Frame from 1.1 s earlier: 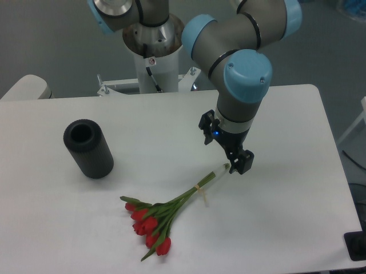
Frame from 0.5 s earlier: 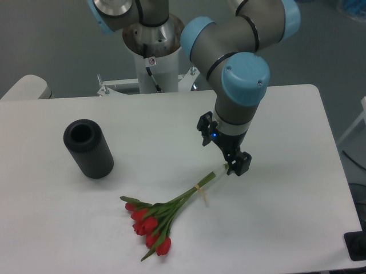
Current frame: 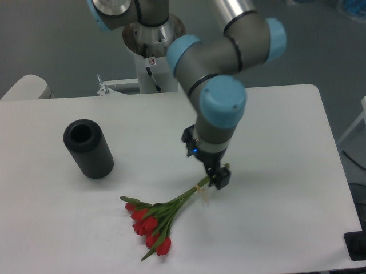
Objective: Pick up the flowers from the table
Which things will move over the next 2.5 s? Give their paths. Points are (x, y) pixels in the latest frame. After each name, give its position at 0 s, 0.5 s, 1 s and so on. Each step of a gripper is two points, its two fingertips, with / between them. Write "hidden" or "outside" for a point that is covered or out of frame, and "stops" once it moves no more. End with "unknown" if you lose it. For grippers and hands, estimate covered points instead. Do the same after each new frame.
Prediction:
robot gripper: (220, 186)/(190, 154) (198, 205)/(170, 175) (198, 214)/(170, 186) (195, 216)/(172, 192) (192, 212)/(176, 196) (191, 209)/(180, 199)

